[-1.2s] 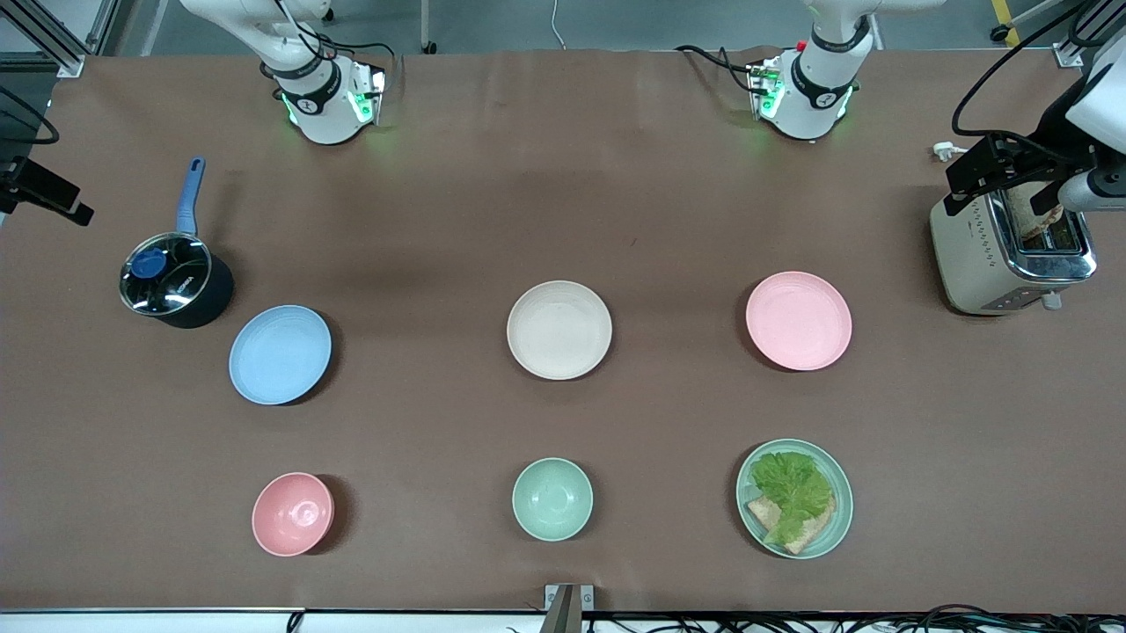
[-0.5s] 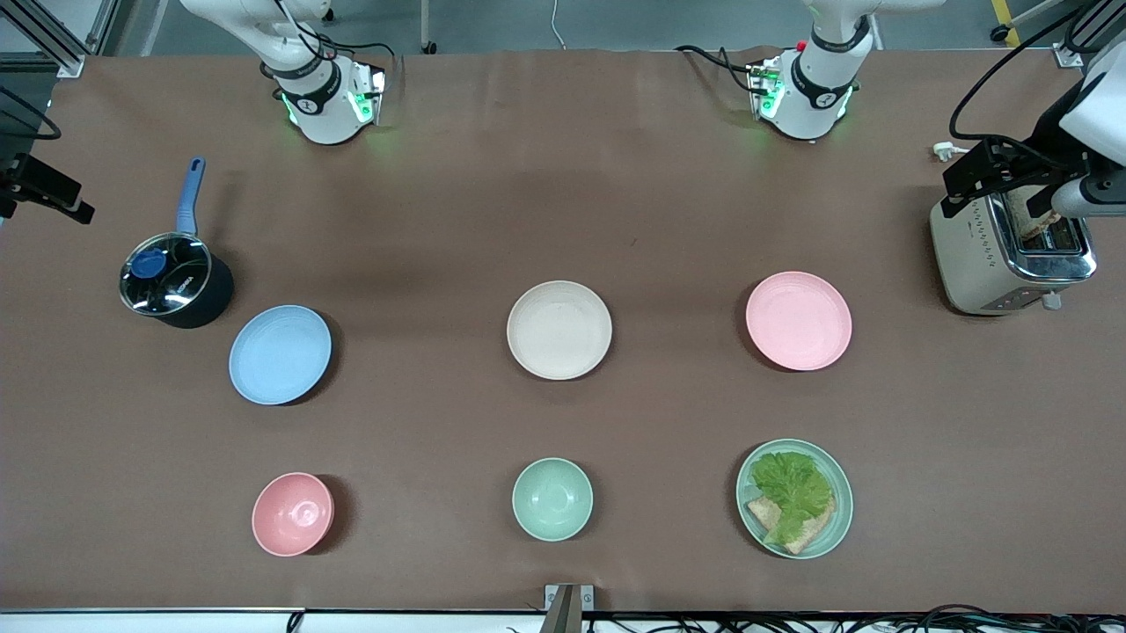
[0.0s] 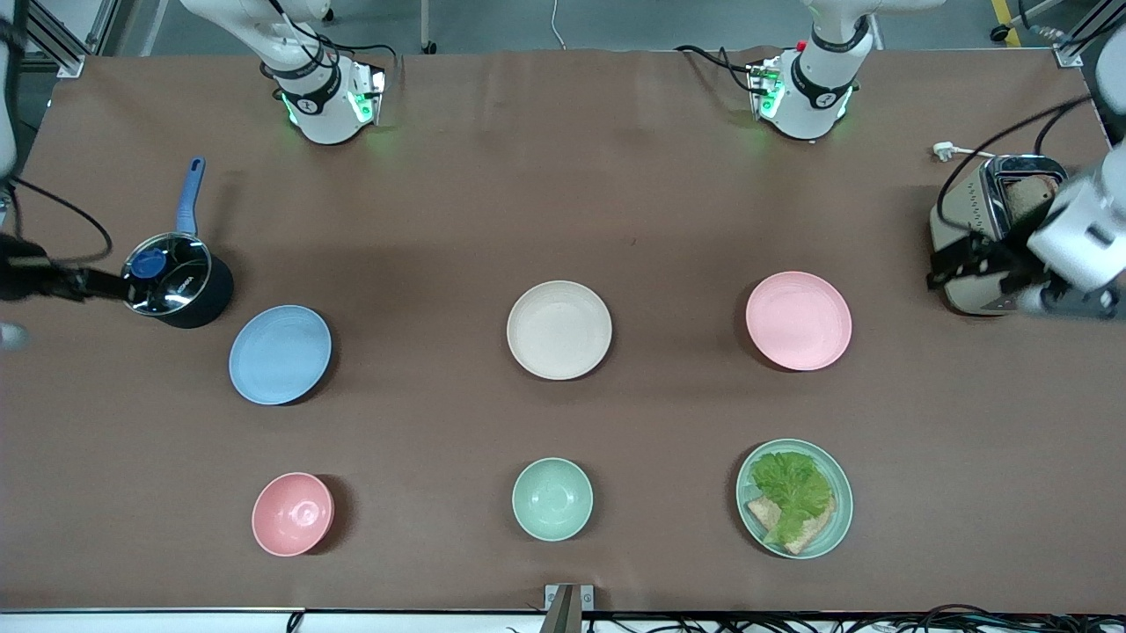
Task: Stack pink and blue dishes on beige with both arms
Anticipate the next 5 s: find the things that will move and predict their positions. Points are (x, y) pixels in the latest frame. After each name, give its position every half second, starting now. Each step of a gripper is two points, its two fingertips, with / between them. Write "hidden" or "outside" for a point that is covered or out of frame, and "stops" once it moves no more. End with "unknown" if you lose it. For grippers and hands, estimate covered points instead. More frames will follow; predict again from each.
pink plate: (799, 320) (799, 320) (799, 320) (797, 320) (794, 320) (757, 322) (651, 318) (583, 320) (563, 318) (562, 322) (561, 327)
blue plate: (280, 353) (280, 353) (280, 353) (281, 354) (283, 355) (276, 355) (276, 352) (331, 352) (365, 349) (405, 338) (446, 327)
robot's left gripper: (931, 284)/(998, 288) (875, 328)/(921, 343) (837, 330)/(869, 341) (831, 326)/(852, 333) (840, 328)/(844, 329) (818, 337)/(820, 337) (704, 317)/(706, 317) (630, 313)/(632, 313) (606, 302)/(608, 301) (597, 321)/(611, 318) (648, 347)/(700, 345)
robot's right gripper: (85, 294)/(140, 297) (169, 341)/(207, 341) (209, 351)/(236, 347) (230, 349)/(250, 347) (245, 347)/(253, 346) (230, 345)/(231, 346) (224, 335)/(226, 336) (281, 331)/(283, 332) (307, 331)/(309, 332) (312, 329)/(314, 330) (394, 311)/(397, 311)

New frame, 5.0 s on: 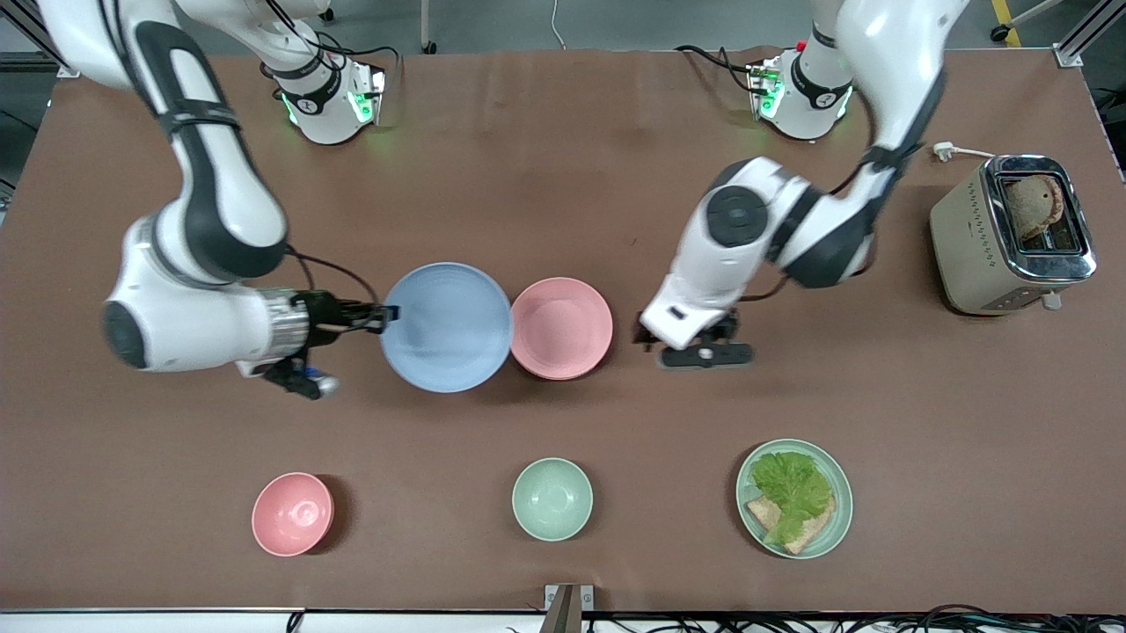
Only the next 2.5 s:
blue plate: (447, 327) (536, 312) (552, 309) (558, 310) (558, 315) (558, 320)
robot's left gripper: (651, 347)/(704, 345) (816, 322)/(880, 331) (951, 257)/(1030, 270) (989, 223)/(1074, 236) (977, 236)/(1061, 246) (981, 229)/(1065, 234)
robot's right gripper: (396, 310)/(399, 311) (487, 297)/(490, 297) (515, 289)/(518, 289) (506, 291)/(522, 294) (445, 297)/(488, 300) (239, 289)/(293, 303)

